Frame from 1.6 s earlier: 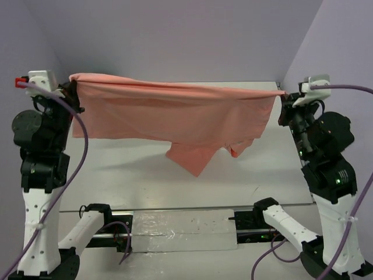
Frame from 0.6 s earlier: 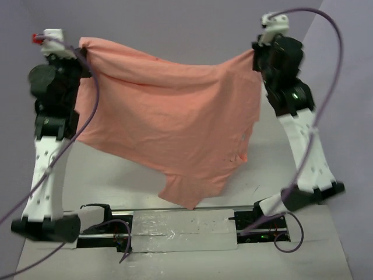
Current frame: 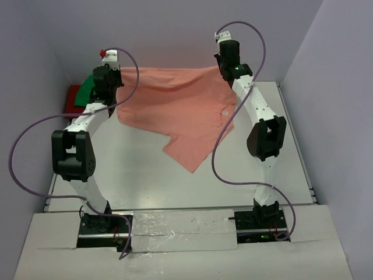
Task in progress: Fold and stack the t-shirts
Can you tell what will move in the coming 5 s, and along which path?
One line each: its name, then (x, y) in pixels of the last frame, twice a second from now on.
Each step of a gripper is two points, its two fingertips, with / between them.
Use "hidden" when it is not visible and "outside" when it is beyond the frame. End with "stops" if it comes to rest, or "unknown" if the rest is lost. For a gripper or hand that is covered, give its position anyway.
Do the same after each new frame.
salmon pink t-shirt: (180, 110) (163, 116) (146, 123) (154, 117) (185, 99) (183, 110) (194, 144) (183, 183) (177, 148) (172, 125) (177, 129)
robot's left gripper: (117, 72)/(117, 72) (99, 74)/(99, 74) (36, 56)/(36, 56) (42, 74)/(42, 74) (80, 78)/(80, 78) (76, 85)/(76, 85) (65, 109)/(65, 109) (25, 140)/(25, 140) (52, 92)/(52, 92) (81, 91)/(81, 91) (107, 97)/(112, 97)
robot's right gripper: (229, 65)/(229, 65) (249, 76)/(249, 76) (272, 34)/(272, 34) (251, 70)/(251, 70) (310, 54)/(310, 54) (302, 59)/(302, 59) (340, 115)/(340, 115) (366, 141)/(366, 141) (318, 87)/(318, 87) (259, 76)/(259, 76) (240, 86)/(240, 86)

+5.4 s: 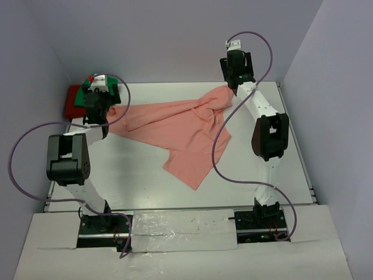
salmon pink t-shirt: (180, 131) (180, 131) (180, 131) (181, 131) (181, 132) (187, 139) (191, 145) stops
robot's left gripper: (97, 88)/(116, 88) (79, 91)/(101, 89) (83, 116)/(104, 114) (86, 121)/(106, 119) (87, 124)/(107, 123) (91, 125)/(111, 124) (107, 121)/(124, 126) (127, 138)/(139, 139) (131, 143)/(142, 143) (136, 141)/(145, 142) (144, 142)/(146, 142)
robot's right gripper: (232, 73)/(248, 69) (209, 93)/(209, 93) (204, 134)/(204, 134) (200, 158)/(200, 158) (205, 173)/(205, 173) (245, 170)/(245, 170) (235, 158)/(238, 152) (222, 141)/(228, 134) stops

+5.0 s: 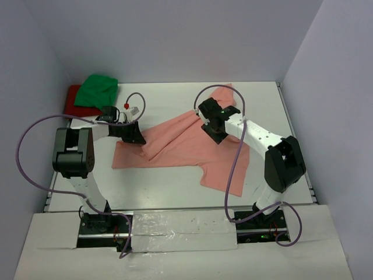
salmon pink t-shirt: (191, 145) (189, 143) (187, 140) (177, 135) (174, 133) (173, 132) (173, 132) (177, 134) (186, 140) (189, 142) (189, 142)
robot's left gripper: (143, 142)/(146, 142) (142, 132)/(142, 132) (137, 103)/(137, 103) (119, 89)/(119, 89) (106, 78)/(123, 81) (103, 85)/(122, 87) (84, 83)/(106, 82) (88, 95)/(109, 94) (89, 95)/(110, 95) (104, 95)/(122, 96) (120, 93)/(136, 95)
robot's right gripper: (221, 140)/(227, 134) (221, 140)/(227, 134) (219, 142)/(225, 136) (218, 144)/(224, 138) (217, 146)/(223, 140) (211, 121)/(213, 120) (194, 123)/(194, 123) (203, 130)/(203, 130) (212, 142)/(212, 142) (204, 120)/(211, 117) (229, 92)/(237, 91)

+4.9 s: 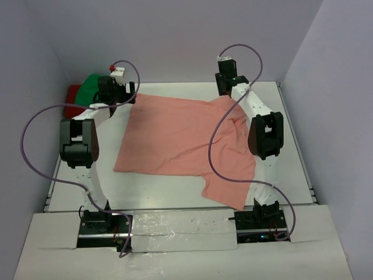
robot's left gripper: (119, 93)/(135, 95) (120, 95)/(136, 98) (117, 95)/(133, 97) (115, 94)/(132, 96) (115, 95)/(132, 97) (115, 95)/(132, 98) (116, 97)/(133, 99) (116, 98)/(133, 100) (117, 98)/(134, 100) (117, 101)/(134, 104) (114, 97)/(131, 100)
robot's right gripper: (225, 91)/(233, 90) (246, 94)/(255, 92) (252, 89)/(261, 91) (241, 90)/(248, 93) (240, 93)/(243, 95) (237, 96)/(237, 96) (210, 94)/(223, 89) (223, 97)/(236, 91) (225, 99)/(226, 98) (226, 107)/(226, 107) (219, 124)/(219, 124)

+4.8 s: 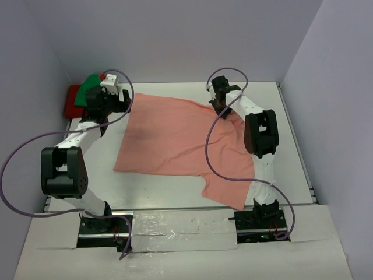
robot's left gripper: (115, 98)/(131, 100) (113, 98)/(131, 101) (111, 101)/(128, 104) (111, 101)/(128, 103) (109, 102)/(126, 104) (106, 102)/(124, 104) (104, 104)/(123, 105) (103, 103)/(122, 104) (103, 103)/(121, 104) (105, 107)/(123, 108) (107, 107)/(125, 109)
robot's right gripper: (223, 118)/(223, 118) (222, 116)/(229, 113) (254, 93)/(262, 93) (247, 97)/(253, 100) (241, 96)/(246, 100) (246, 91)/(252, 94) (245, 90)/(251, 93) (242, 98)/(246, 100) (237, 101)/(237, 101) (230, 82)/(230, 82) (244, 86)/(244, 86)

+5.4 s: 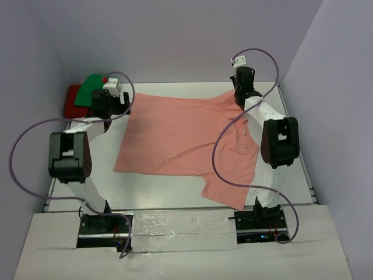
salmon pink t-shirt: (189, 141) (189, 141) (189, 141) (189, 141) (189, 141) (189, 141) (188, 141) (188, 142) (188, 145) (189, 150) (189, 152)
robot's left gripper: (115, 103)/(130, 104) (125, 89)/(138, 90) (133, 90)/(143, 90) (134, 91)/(143, 91) (135, 95)/(143, 96) (139, 96)/(139, 96) (137, 95)/(137, 95) (134, 88)/(134, 88) (132, 106)/(132, 106) (129, 116)/(129, 116) (120, 122)/(133, 122)
robot's right gripper: (245, 84)/(245, 84) (245, 85)/(245, 85) (247, 82)/(247, 82) (247, 82)/(247, 82) (247, 83)/(247, 83) (247, 84)/(247, 84) (245, 88)/(245, 88) (237, 95)/(237, 95) (238, 107)/(238, 107) (239, 120)/(239, 120) (234, 132)/(241, 128)

